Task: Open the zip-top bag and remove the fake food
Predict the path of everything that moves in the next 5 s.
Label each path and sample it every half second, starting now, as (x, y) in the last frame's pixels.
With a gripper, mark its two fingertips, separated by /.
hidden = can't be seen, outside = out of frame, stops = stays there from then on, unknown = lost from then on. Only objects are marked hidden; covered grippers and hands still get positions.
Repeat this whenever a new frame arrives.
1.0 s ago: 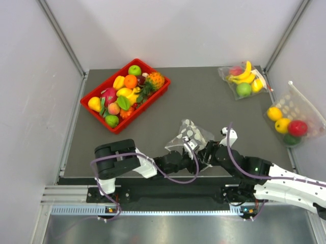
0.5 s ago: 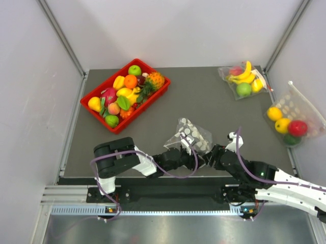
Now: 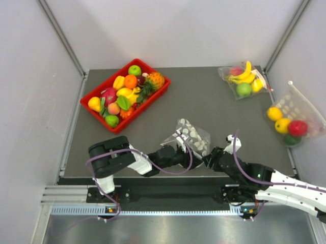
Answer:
clear polka-dot zip-top bag: (189, 140) (189, 140) (188, 141) (188, 142) (190, 142) (192, 140) (194, 137) (193, 136) (194, 137) (194, 136) (198, 133)
robot's left gripper: (198, 156)/(203, 161) (198, 156)/(203, 160) (196, 156)/(201, 160) (195, 156)/(199, 161) (195, 157)/(199, 162) (195, 155)/(202, 162) (196, 150)/(203, 158) (196, 148)/(204, 157) (195, 143)/(205, 151) (195, 148)/(200, 152) (193, 149)/(198, 155)
robot's right gripper: (203, 158)/(211, 159) (201, 159)/(209, 158) (200, 159)/(201, 159) (202, 158)/(202, 158) (201, 159)/(202, 159) (207, 161)/(207, 161) (208, 160)/(209, 160) (206, 161)/(206, 161) (200, 161)/(200, 161) (203, 160)/(203, 160) (210, 157)/(211, 157)

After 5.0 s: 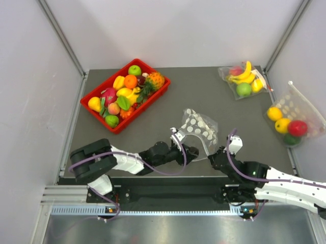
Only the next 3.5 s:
clear polka-dot zip-top bag: (198, 133) (205, 124) (208, 117) (206, 116) stops
dark purple fake fruit: (193, 152) (179, 145) (139, 107) (133, 99) (137, 100) (138, 102) stops
robot's left gripper: (192, 150)/(197, 156) (177, 143)/(183, 148) (131, 103)/(138, 102) (129, 97)/(137, 96) (129, 98)/(143, 98) (123, 93)/(139, 92) (113, 100)/(131, 98) (109, 106)/(127, 104)
robot's right gripper: (211, 156)/(211, 156) (215, 146)/(215, 146) (214, 138)/(214, 138) (212, 137)/(213, 137) (212, 138)/(213, 139) (206, 140)/(220, 141) (209, 127)/(227, 127) (217, 114)/(237, 115)

